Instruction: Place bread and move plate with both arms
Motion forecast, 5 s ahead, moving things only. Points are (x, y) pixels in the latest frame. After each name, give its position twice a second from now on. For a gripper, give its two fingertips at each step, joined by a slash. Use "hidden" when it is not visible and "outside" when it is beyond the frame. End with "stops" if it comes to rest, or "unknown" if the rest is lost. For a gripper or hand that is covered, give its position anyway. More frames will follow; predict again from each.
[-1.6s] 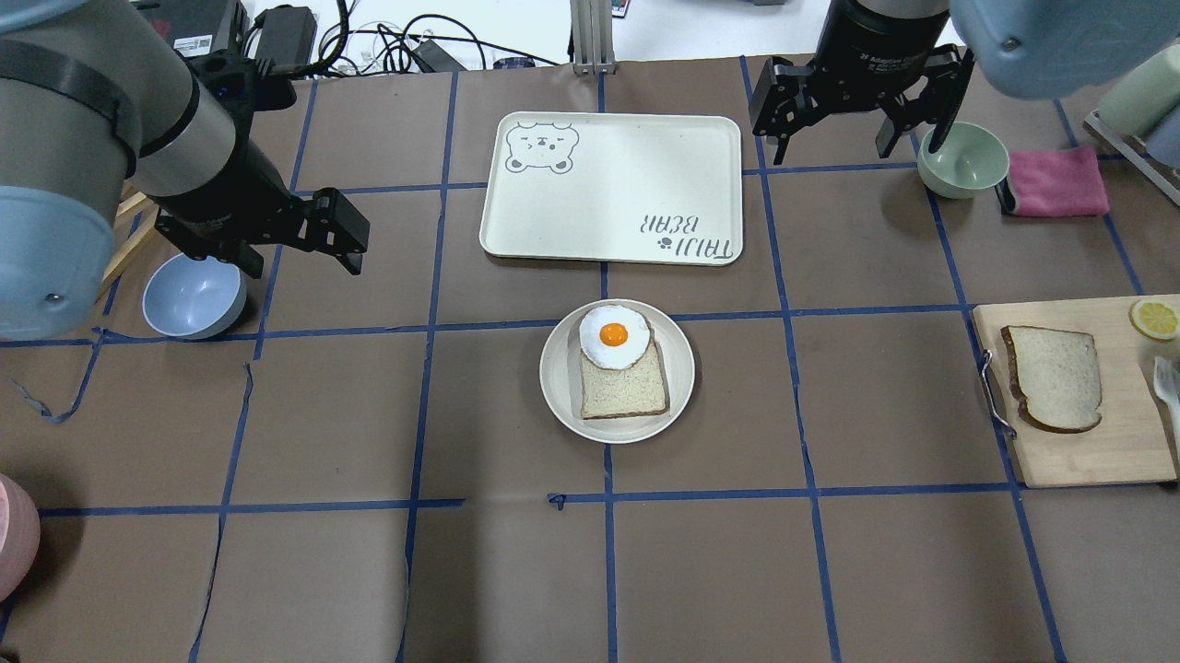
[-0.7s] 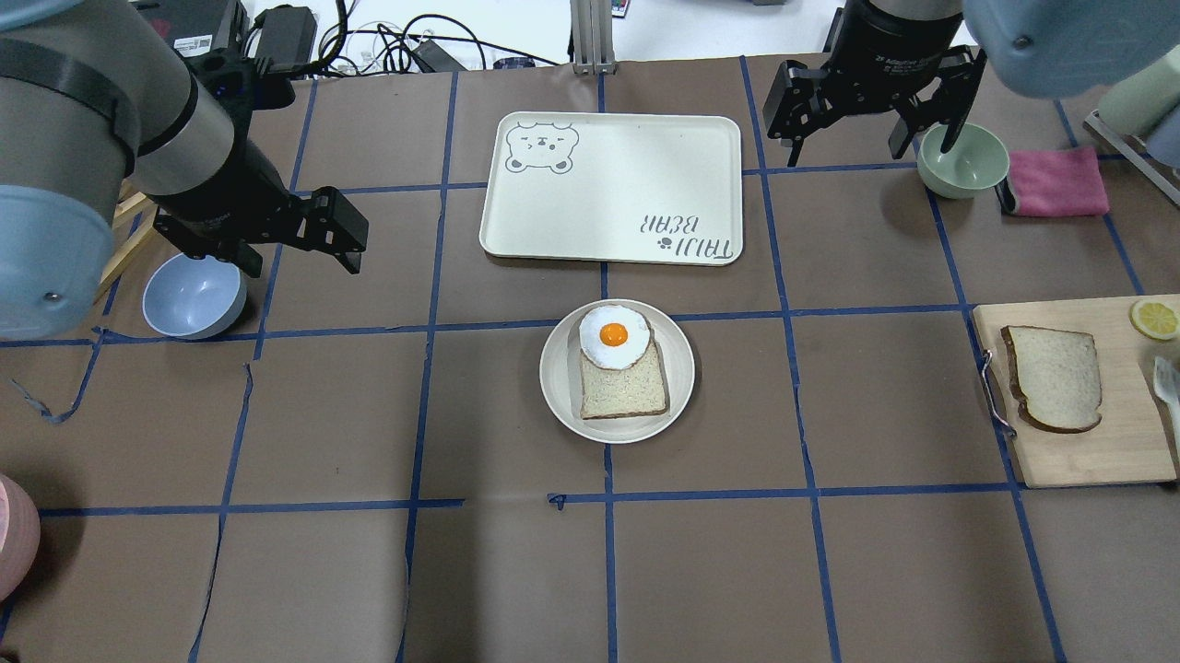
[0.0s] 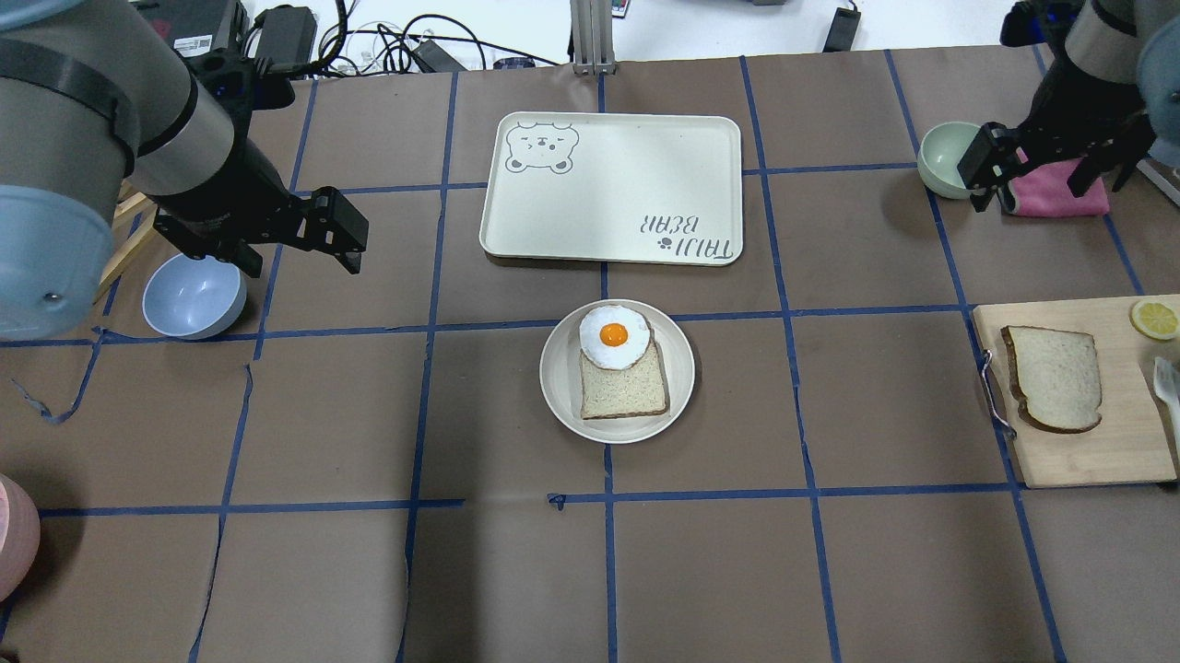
bread slice with dark crust: (1053, 378) (1053, 378) (1053, 378) (1055, 378) (1058, 378) (1058, 378) (1060, 378) (1065, 377) (1064, 366) (997, 337) (858, 333)
robot's right gripper: (976, 202)/(1068, 190) (1005, 288)/(1090, 283) (981, 354)/(1048, 350) (1021, 379)/(1028, 378) (1022, 378)/(1031, 377) (1014, 377)/(1035, 375) (1015, 379)/(1034, 377) (1025, 380)/(1025, 380) (1050, 349)/(1050, 349) (1028, 297)/(1028, 297) (823, 290)/(823, 290)

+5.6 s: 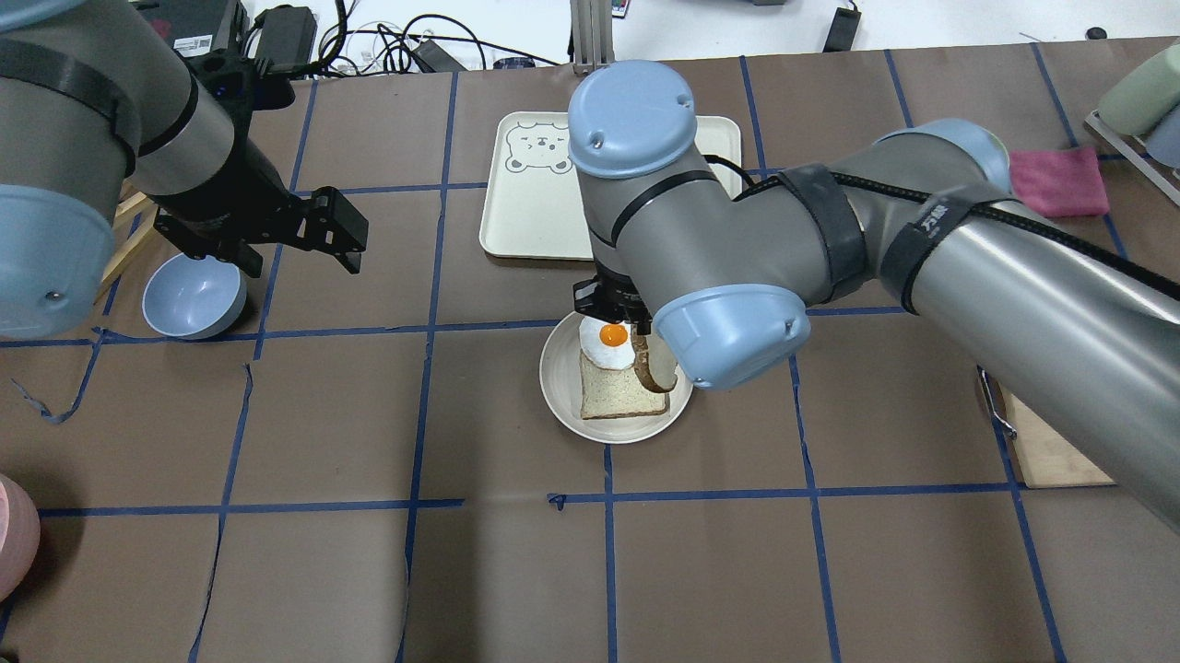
bread slice with dark crust: (653, 354) hidden hidden (605, 357) stops
robot's left gripper: (262, 269)/(353, 265) (262, 269)/(353, 265) (262, 269)/(353, 265) (263, 269)/(353, 265) (263, 271)/(353, 266) (259, 267)/(350, 263) (266, 290)/(354, 286) (331, 298)/(407, 290) (432, 305)/(499, 299) (486, 332)/(528, 330) (506, 347)/(545, 346)
robot's right gripper: (649, 321)/(649, 321) (626, 328)/(626, 328) (623, 331)/(623, 331) (606, 333)/(624, 332) (612, 269)/(686, 267) (770, 167)/(854, 152) (827, 130)/(920, 116) (802, 125)/(898, 112) stops

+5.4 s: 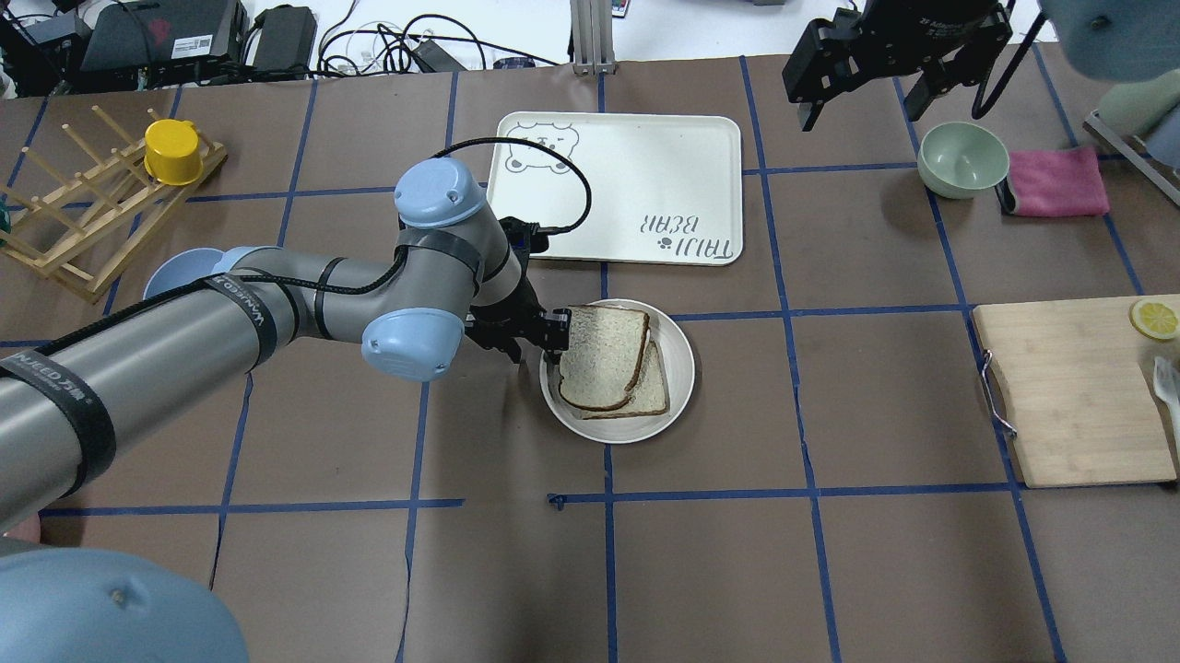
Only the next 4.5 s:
bread slice with dark crust: (605, 357) (602, 356) (603, 337) (603, 293) (594, 234) (599, 176) (611, 165) stops
round white plate: (618, 370) (616, 369) (617, 351) (616, 308) (607, 249) (612, 189) (626, 176) stops
pale square bread slice: (623, 376) (621, 374) (622, 355) (621, 313) (613, 253) (617, 194) (628, 181) (638, 184) stops
robot's left gripper: (516, 356)/(553, 356) (537, 360)/(549, 360) (541, 344)/(546, 344) (542, 310)/(545, 310) (529, 254)/(532, 254) (540, 182)/(542, 181) (553, 174)/(556, 173) (543, 172)/(572, 164) (459, 139)/(518, 124) (374, 163)/(443, 147)

